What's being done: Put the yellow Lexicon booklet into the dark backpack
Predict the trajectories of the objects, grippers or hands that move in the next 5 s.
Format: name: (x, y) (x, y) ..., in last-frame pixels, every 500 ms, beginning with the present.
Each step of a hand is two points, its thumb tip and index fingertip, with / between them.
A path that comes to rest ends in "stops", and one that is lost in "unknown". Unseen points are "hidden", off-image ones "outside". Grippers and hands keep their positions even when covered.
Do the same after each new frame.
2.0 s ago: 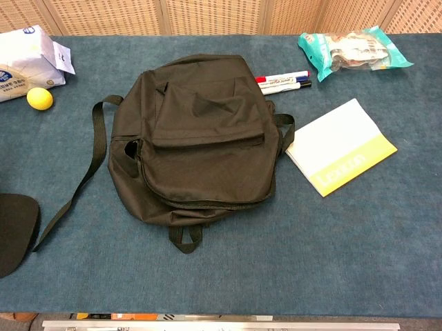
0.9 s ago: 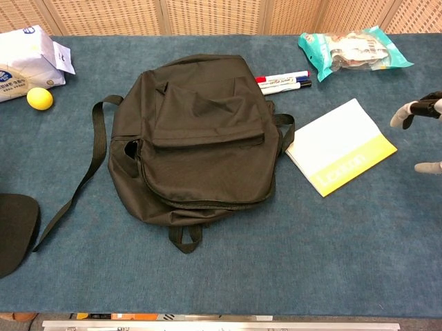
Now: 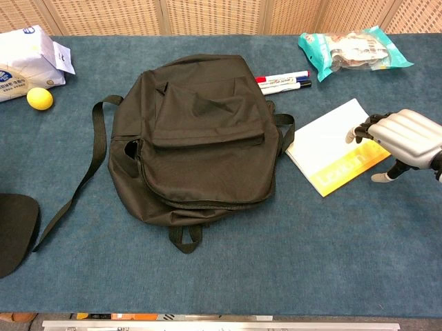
yellow and white Lexicon booklet: (339, 146) (337, 148) (336, 147) (327, 134) (309, 119) (310, 116) (314, 115) (333, 110) (381, 67) (384, 77) (399, 66)
left robot hand: outside outside outside outside outside outside outside outside outside (14, 164)/(45, 134) (64, 178)/(100, 155)
right robot hand: (373, 178)/(348, 141) (365, 178)/(340, 143) (360, 173)/(336, 140) (351, 156)/(333, 134) (338, 126)/(323, 117) (335, 120)/(327, 117) (336, 119)/(335, 116) (349, 111)/(349, 106) (383, 83)/(385, 72) (395, 77)/(398, 65) (414, 64)/(417, 51)

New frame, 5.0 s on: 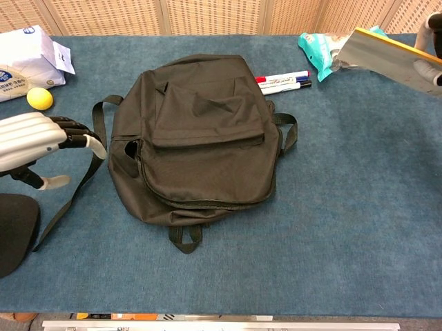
yellow and white Lexicon booklet: (401, 66) (417, 56) (425, 53) (425, 51) (431, 47) (413, 60) (368, 100) (314, 132) (276, 152) (238, 162) (205, 170)
left robot hand: (68, 179)/(104, 157) (118, 186)/(155, 166) (140, 190)/(179, 169) (164, 196)/(198, 178) (178, 183)/(187, 174) (177, 149)/(170, 137) (159, 113)/(151, 96) (164, 107)/(157, 93) (170, 94)/(164, 78) (173, 83)/(167, 66) (171, 76)/(165, 58)
right robot hand: (415, 63)/(419, 50) (435, 57)/(440, 39) outside outside outside outside (387, 110)/(389, 97) (333, 153)/(334, 142) (288, 174)/(291, 163) (253, 184)/(256, 173) (223, 192)/(225, 182)

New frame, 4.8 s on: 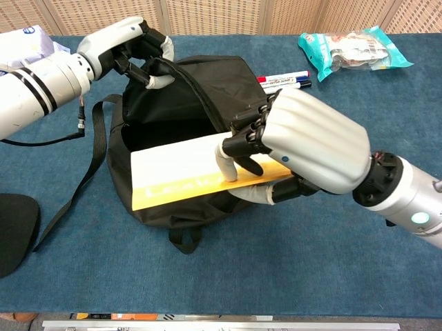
yellow and white Lexicon booklet: (211, 168) (198, 173) (194, 163) (198, 142) (201, 142) (202, 124) (198, 128) (203, 124) (197, 127) (195, 134) (195, 146)
dark backpack: (189, 139) (188, 137) (187, 137) (186, 136) (186, 132) (185, 130) stops
left robot hand: (173, 79)/(167, 62) (169, 72)/(162, 54) (164, 69)/(157, 50) (158, 69)/(152, 48) (152, 68)/(146, 46) (148, 67)/(142, 43) (144, 66)/(139, 41) (144, 68)/(139, 41) (143, 64)/(138, 39) (142, 64)/(136, 39) (140, 69)/(134, 43)
right robot hand: (229, 190)/(231, 180) (216, 194)/(218, 184) (210, 182)/(212, 172) (212, 157)/(213, 148) (218, 156)/(218, 149) (214, 141)/(213, 133) (194, 153)/(193, 146) (206, 147)/(202, 139) (194, 151)/(198, 145) (198, 164)/(169, 128) (205, 176)/(161, 124)

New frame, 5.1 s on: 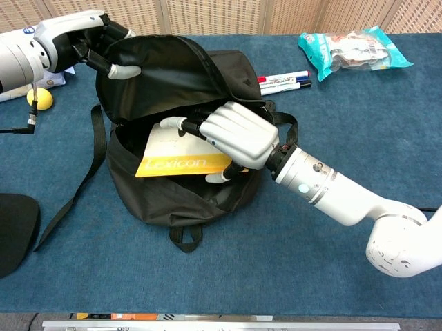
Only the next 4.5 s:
yellow and white Lexicon booklet: (195, 148) (198, 154) (198, 154) (192, 144) (190, 140) (190, 141) hidden hidden hidden hidden
dark backpack: (184, 129) (183, 129) (182, 128) (182, 128) (185, 133) (190, 138) stops
left robot hand: (139, 70)/(134, 43) (136, 72)/(131, 46) (134, 73)/(129, 46) (131, 73)/(127, 47) (125, 95)/(127, 68) (113, 120)/(134, 89) (104, 118)/(131, 75) (57, 102)/(73, 55) outside outside
right robot hand: (207, 179)/(161, 124) (211, 183)/(166, 135) (214, 193)/(168, 146) (211, 178)/(167, 128) (237, 169)/(194, 111) (299, 147)/(264, 80) (350, 126)/(326, 60) (413, 117)/(405, 68) outside outside

